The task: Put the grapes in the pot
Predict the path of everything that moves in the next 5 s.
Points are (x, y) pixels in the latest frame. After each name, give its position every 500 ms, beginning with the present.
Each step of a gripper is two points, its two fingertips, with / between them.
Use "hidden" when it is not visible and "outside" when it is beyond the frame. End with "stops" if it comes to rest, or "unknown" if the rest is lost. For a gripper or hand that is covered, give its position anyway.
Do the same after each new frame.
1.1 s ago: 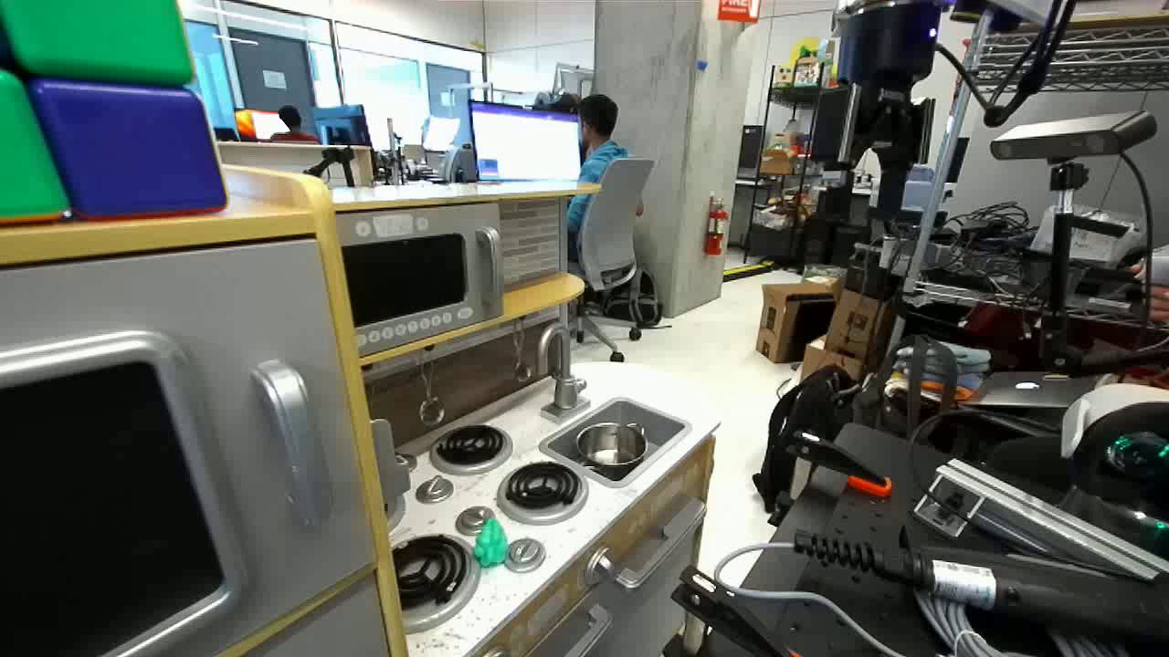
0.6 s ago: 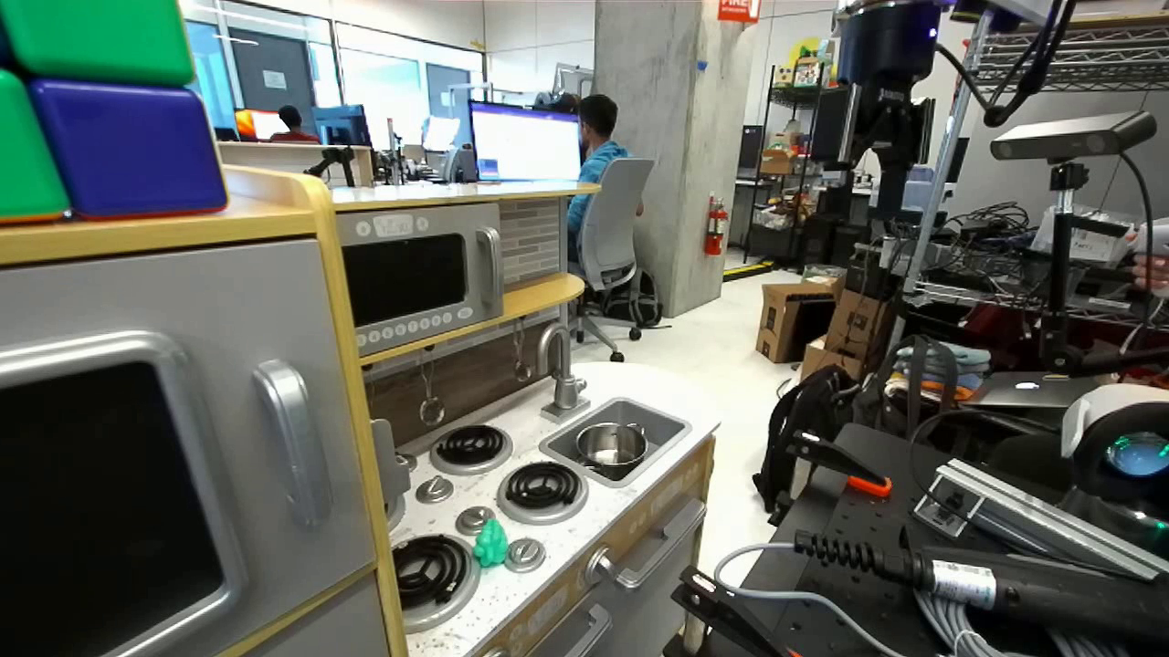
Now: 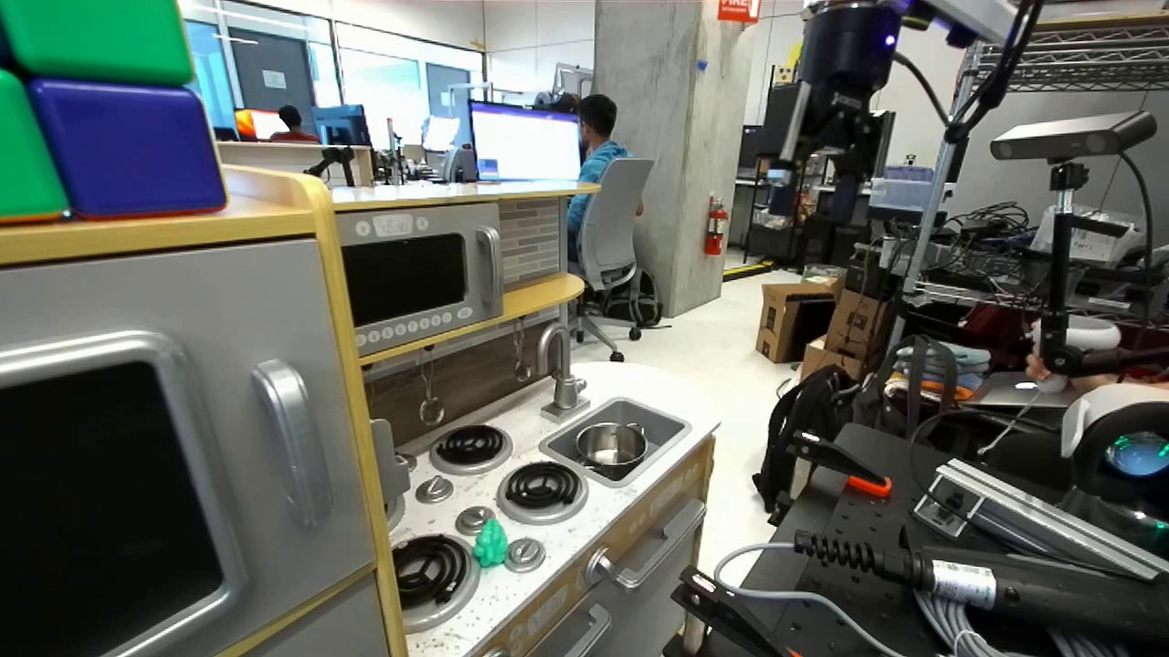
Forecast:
green toy grapes: (490, 542) (490, 542) (490, 542) (490, 542) (490, 542) (490, 542) (490, 542) (490, 542) (485, 541) (493, 533) (511, 520)
gripper: (840, 221)/(784, 216) (683, 302)/(611, 291) (601, 386)/(529, 382) (573, 434)/(503, 437) (568, 441)/(497, 442) (544, 501)/(471, 483) (530, 518)/(460, 505) (507, 526)/(437, 520) (520, 541)/(467, 539) (497, 543)/(467, 542) (530, 527)/(500, 525)

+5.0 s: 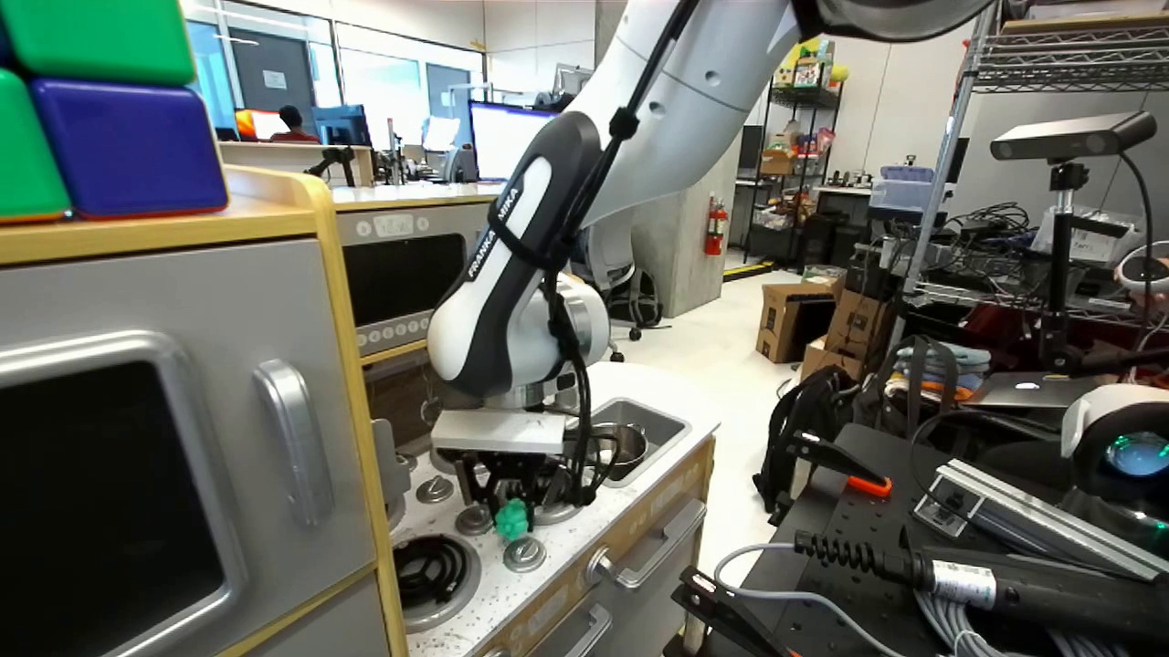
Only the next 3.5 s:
green toy grapes: (511, 520) (587, 443) (661, 380) (639, 390) (614, 414) (610, 429) (605, 444) (603, 454)
gripper: (530, 527)/(500, 525) (599, 455)/(574, 446) (674, 390)/(654, 380) (652, 403)/(632, 393) (627, 426)/(609, 416) (616, 434)/(585, 418) (615, 455)/(567, 437) (641, 451)/(584, 432)

